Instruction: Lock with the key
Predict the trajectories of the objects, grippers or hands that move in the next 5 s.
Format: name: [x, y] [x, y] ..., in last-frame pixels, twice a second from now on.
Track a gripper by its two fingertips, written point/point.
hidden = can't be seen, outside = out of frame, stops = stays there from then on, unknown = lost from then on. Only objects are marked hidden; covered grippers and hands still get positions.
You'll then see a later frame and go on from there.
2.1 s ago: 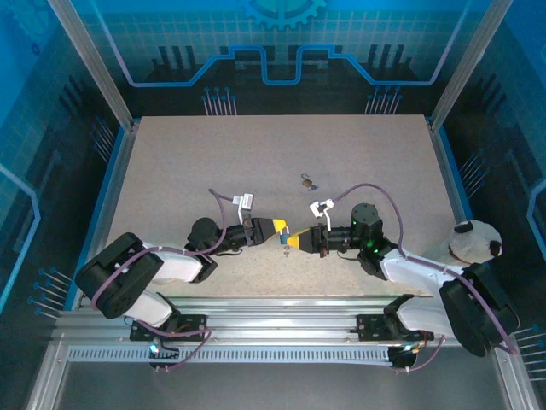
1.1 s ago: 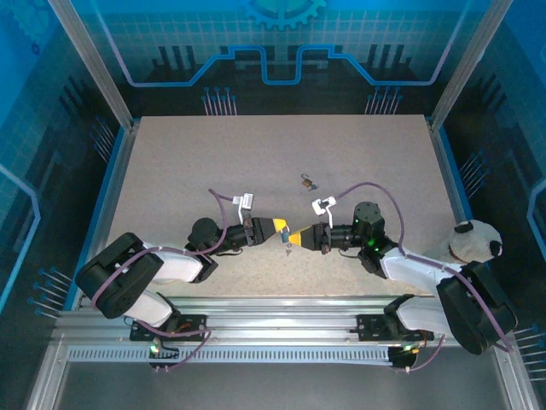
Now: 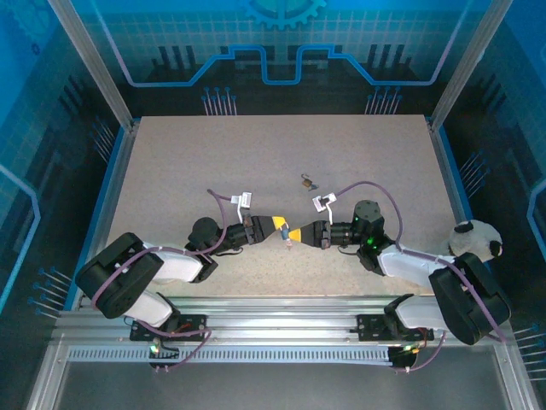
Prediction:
blue padlock: [285, 232] [284, 230] [282, 228] [282, 230] [283, 232] [282, 231] [278, 227] [275, 224] [276, 221] [281, 217] [284, 214]
silver keys on a ring: [288, 244] [288, 241] [287, 239] [289, 238] [291, 237] [291, 235] [287, 231] [284, 227] [286, 225] [292, 220] [294, 217]
robot's left gripper: [285, 221]/[285, 221] [283, 219]/[283, 219] [280, 218]/[280, 218] [278, 217]/[278, 217] [280, 229]/[280, 229] [274, 226]/[274, 226] [272, 223]/[272, 223] [268, 220]/[268, 220] [271, 218]/[271, 218] [276, 213]/[276, 213] [277, 212]/[277, 212]
robot's right gripper: [291, 233]/[291, 233] [290, 231]/[290, 231] [288, 228]/[288, 228] [289, 220]/[289, 220] [288, 209]/[288, 209] [291, 208]/[295, 207] [306, 208]/[325, 205] [318, 213]/[337, 211] [315, 215]/[333, 211] [314, 215]/[332, 211] [313, 216]/[329, 214]

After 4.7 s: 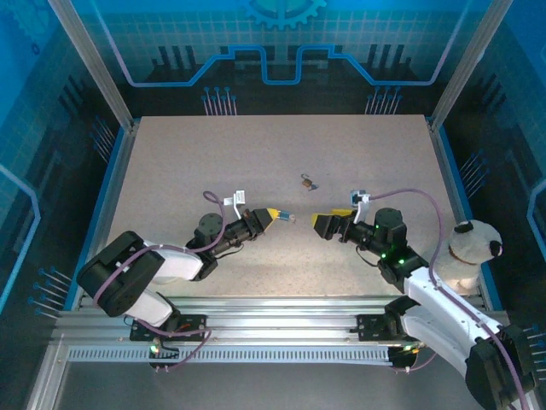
blue padlock: [282, 215] [285, 214] [286, 212] [288, 213] [292, 215] stops
silver keys on a ring: [293, 219] [294, 216] [296, 215] [298, 215] [301, 217] stops
robot's left gripper: [277, 212]/[277, 212] [278, 210]/[278, 210] [280, 209]/[280, 209] [282, 210]/[282, 210] [286, 212]/[286, 212] stops
robot's right gripper: [314, 215]/[331, 212] [312, 216]/[327, 215] [310, 217]/[318, 217] [303, 218]/[307, 218] stops

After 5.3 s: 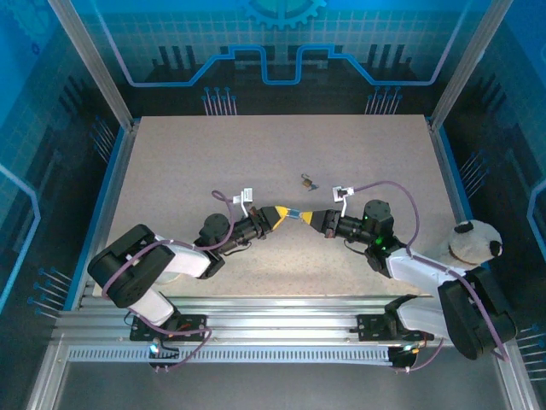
silver keys on a ring: [302, 216] [302, 215] [302, 216] [303, 216] [303, 217] [303, 216] [303, 216] [304, 216] [303, 216] [306, 213] [321, 209]
robot's right gripper: [305, 215]/[305, 215] [305, 214]/[305, 214] [302, 215]/[304, 215] [302, 215]/[303, 215] [302, 215]/[303, 215] [302, 215]/[303, 215] [304, 214]/[304, 214] [305, 215]/[305, 215] [305, 215]/[305, 215] [307, 214]/[307, 214] [327, 208]/[327, 208]

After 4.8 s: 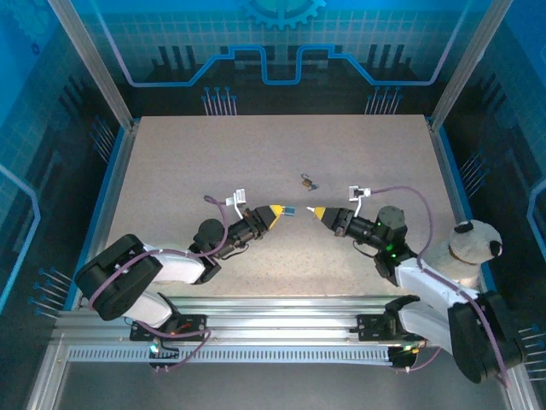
blue padlock: [288, 211] [295, 214] [311, 220] [315, 225] [320, 231] [324, 231] stops
silver keys on a ring: [312, 209] [334, 208] [347, 211] [348, 212] [349, 213] [350, 214] [350, 214] [349, 215] [348, 215] [346, 219] [344, 224]
robot's left gripper: [281, 207]/[281, 207] [289, 211]/[289, 211] [306, 215]/[306, 215] [320, 223]/[320, 223] [320, 227]/[321, 227] [322, 226]/[322, 226] [321, 224]/[323, 224] [320, 224]/[324, 224] [313, 217]/[321, 217] [293, 202]/[309, 203] [255, 209]/[283, 213]
robot's right gripper: [317, 209]/[317, 209] [339, 208]/[339, 208] [351, 212]/[351, 212] [353, 215]/[353, 215] [354, 214]/[354, 214] [354, 215]/[354, 215] [353, 215]/[353, 215] [353, 215]/[353, 215] [353, 216]/[353, 216] [350, 219]/[350, 219] [347, 223]/[347, 223]

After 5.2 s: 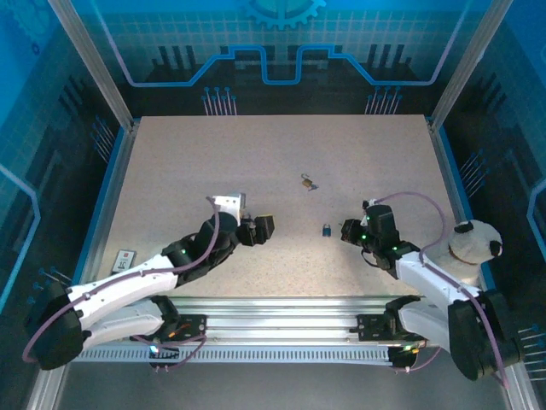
robot's left gripper: [241, 213]/[269, 216] [225, 212]/[255, 214] [225, 212]/[255, 214] [225, 212]/[255, 214] [225, 212]/[255, 214] [224, 212]/[254, 213] [220, 212]/[250, 211] [215, 213]/[245, 210] [212, 213]/[242, 210] stops
robot's right gripper: [345, 225]/[345, 225] [340, 228]/[340, 228] [338, 227]/[338, 227] [337, 226]/[338, 227] [336, 225]/[338, 226] [333, 224]/[343, 228] [320, 207]/[346, 212] [301, 189]/[330, 186] [297, 183]/[325, 175] [301, 184]/[322, 177] [302, 187]/[318, 181]

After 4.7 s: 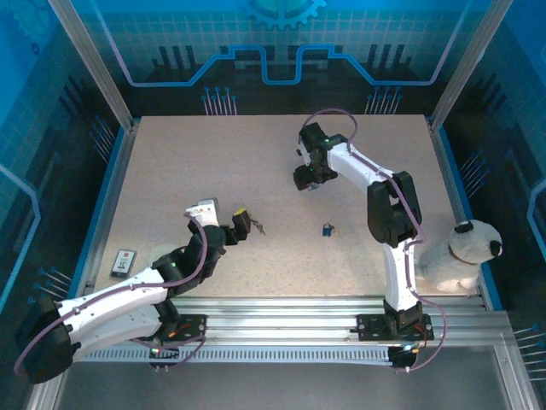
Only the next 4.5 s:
brass padlock with keys: [308, 183] [308, 183] [308, 183] [308, 183] [308, 183] [308, 184] [307, 185] [304, 194] [298, 212] [293, 224]
robot's right gripper: [302, 185]/[321, 178] [301, 187]/[317, 180] [301, 182]/[315, 176] [302, 186]/[313, 181] [304, 185]/[311, 182] [304, 186]/[311, 182] [306, 185]/[311, 183] [301, 197]/[305, 196] [295, 213]/[297, 212] [291, 222]/[293, 222]

